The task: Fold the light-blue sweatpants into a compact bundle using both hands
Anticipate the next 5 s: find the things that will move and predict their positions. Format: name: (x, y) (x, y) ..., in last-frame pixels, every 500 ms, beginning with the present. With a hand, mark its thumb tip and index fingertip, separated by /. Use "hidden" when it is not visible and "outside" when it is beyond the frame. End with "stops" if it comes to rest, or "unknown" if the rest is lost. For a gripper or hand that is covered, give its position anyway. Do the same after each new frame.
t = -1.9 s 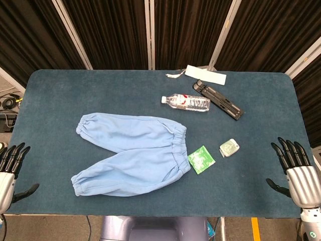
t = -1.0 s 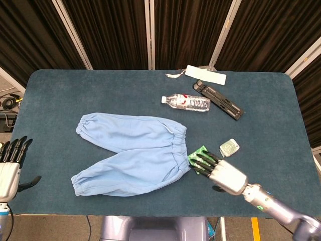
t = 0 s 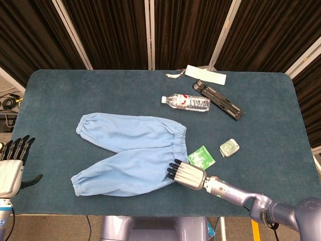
light-blue sweatpants: (135, 154) (137, 155) (137, 155) (137, 155) (138, 155) (138, 151) (136, 144) (135, 138) (134, 136) stops
left robot hand: (42, 175)/(35, 138) (62, 184)/(64, 155) (80, 192)/(88, 172) (88, 197)/(98, 182) (88, 191)/(96, 179) (86, 172)/(90, 165) (82, 145)/(86, 138) (81, 128)/(83, 121) (81, 122)/(84, 114) (82, 126)/(84, 106) (74, 135)/(73, 102)
right robot hand: (177, 178)/(168, 175) (179, 179)/(171, 175) (181, 179)/(174, 175) (180, 178)/(173, 173) (179, 177)/(172, 172) (178, 170)/(172, 163) (175, 150)/(171, 142) (171, 135)/(168, 126) (170, 127)/(167, 118) (173, 129)/(168, 110) (183, 140)/(171, 114)

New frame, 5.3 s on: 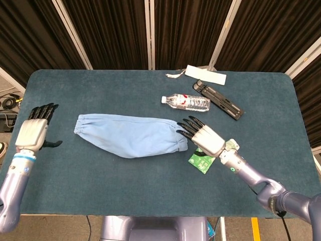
light-blue sweatpants: (133, 135) (133, 135) (133, 134) (133, 133) (133, 133) (140, 134) (168, 145) (175, 151) (165, 149) (157, 146) (153, 144)
left robot hand: (62, 142)/(58, 105) (52, 156)/(43, 119) (50, 160)/(40, 123) (50, 160)/(40, 123) (50, 160)/(40, 123) (51, 161)/(41, 124) (54, 163)/(46, 126) (55, 163)/(48, 126) (53, 162)/(44, 125) (51, 161)/(42, 124) (51, 161)/(41, 124)
right robot hand: (195, 152)/(177, 131) (181, 156)/(166, 146) (173, 150)/(162, 145) (174, 146)/(165, 142) (173, 146)/(166, 144) (179, 149)/(172, 148) (207, 160)/(201, 160) (211, 163)/(205, 163) (181, 153)/(174, 151) (155, 145)/(144, 140) (139, 144)/(121, 133)

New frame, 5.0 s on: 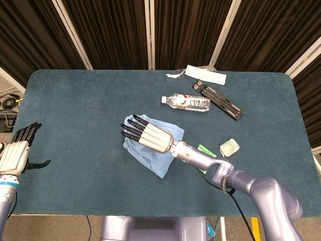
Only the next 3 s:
left robot hand: (51, 161)/(41, 124) (53, 162)/(44, 125) (53, 162)/(44, 125) (53, 162)/(45, 125) (53, 163)/(44, 126) (51, 165)/(42, 128) (46, 168)/(36, 132)
right robot hand: (139, 144)/(121, 133) (148, 150)/(129, 135) (145, 152)/(130, 141) (141, 157)/(125, 148) (155, 151)/(138, 140) (189, 144)/(173, 127) (239, 156)/(240, 120)

